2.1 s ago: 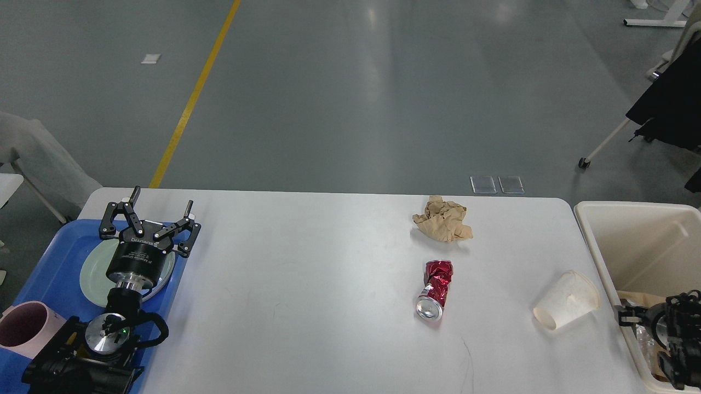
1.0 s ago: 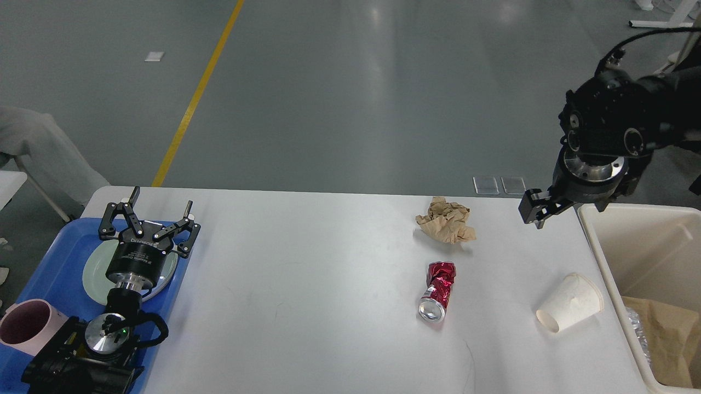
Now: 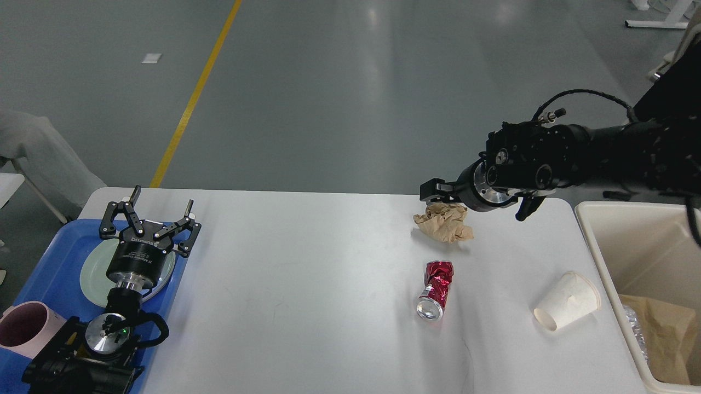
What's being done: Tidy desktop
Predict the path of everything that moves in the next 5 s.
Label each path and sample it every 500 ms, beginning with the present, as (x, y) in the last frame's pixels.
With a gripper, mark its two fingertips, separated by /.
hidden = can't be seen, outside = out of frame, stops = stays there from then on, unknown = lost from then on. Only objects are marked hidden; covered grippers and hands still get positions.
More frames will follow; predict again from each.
crumpled brown paper: (442, 221) (442, 221) (441, 219) (442, 217) (452, 214) (462, 209) (482, 213) (517, 233) (558, 247) (637, 259) (687, 291)
robot's right gripper: (430, 202)/(476, 205) (436, 206)/(475, 208) (442, 222)/(474, 225) (449, 226)/(460, 228) (455, 232)/(455, 232) (450, 228)/(450, 228) (482, 207)/(482, 207) (530, 221)/(530, 221) (560, 241)/(560, 241) (667, 259)/(667, 259) outside

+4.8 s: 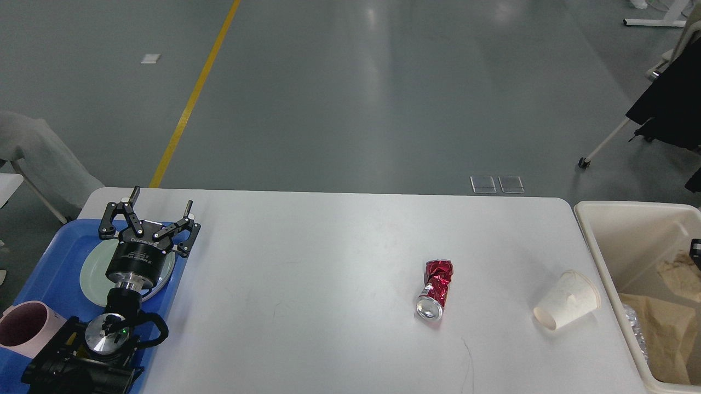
crumpled brown paper: (686, 276) (687, 309) (674, 315) (664, 356) stops
robot's right gripper: outside (691, 322)/(691, 322) (661, 322)/outside (657, 303)/outside (661, 274)/outside (593, 237)/(655, 233) (517, 236)/(578, 228) (532, 232)/(588, 252) (560, 270)/(599, 302) (547, 285)/(584, 315) (536, 289)/(573, 317)

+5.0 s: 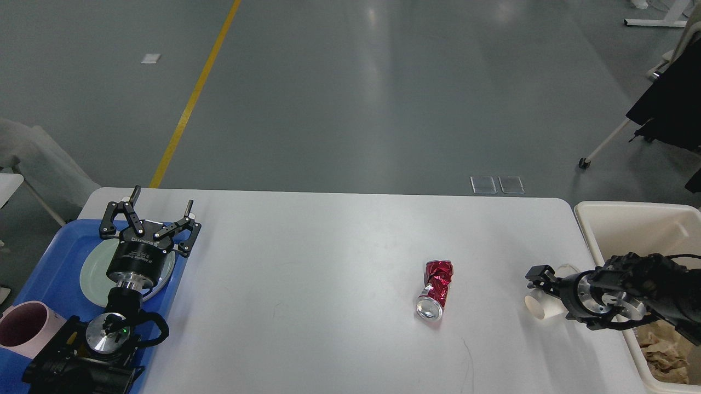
white paper cup: (556, 292) (557, 292) (569, 283) (597, 248) (665, 257) (691, 295) (680, 303) (675, 302) (650, 323) stops
robot's right gripper: (536, 288)/(573, 316) (539, 298)/(548, 306) (552, 296)/(552, 296) (576, 274)/(576, 274) (640, 272)/(640, 272) (684, 310)/(684, 310) (670, 316)/(670, 316) (648, 301)/(696, 328) (644, 299)/(691, 325) (638, 282)/(685, 307) (601, 254)/(658, 261)

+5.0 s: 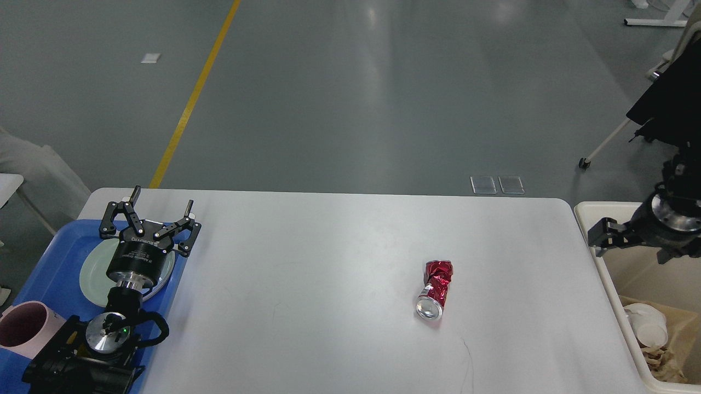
crushed red can: (435, 290) (435, 290) (435, 290) (435, 290) (435, 290) (434, 290) (432, 293) (455, 282) (534, 241) (587, 230) hidden
robot's right gripper: (604, 259)/(660, 267) (518, 244)/(575, 236) (462, 224)/(517, 228) (425, 270)/(468, 280) (420, 276)/(459, 284) (421, 286)/(448, 291) (431, 291)/(431, 291) (445, 285)/(445, 285) (513, 243)/(513, 243) (566, 227)/(566, 227) outside

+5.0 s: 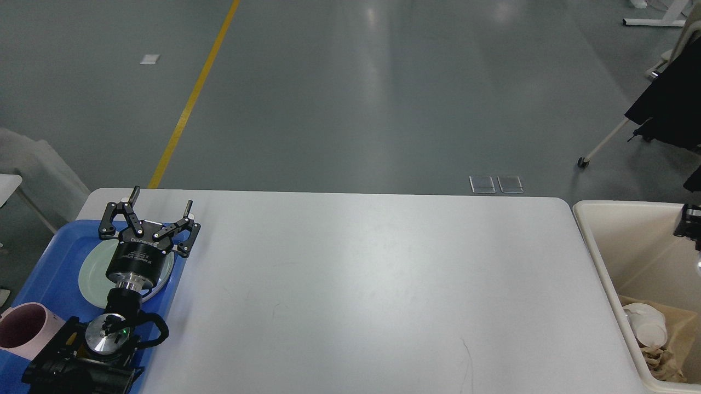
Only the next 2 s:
crushed red can: hidden hidden (697, 324) (689, 344) hidden
robot's right gripper: outside outside outside (682, 323)/outside (678, 284)/outside

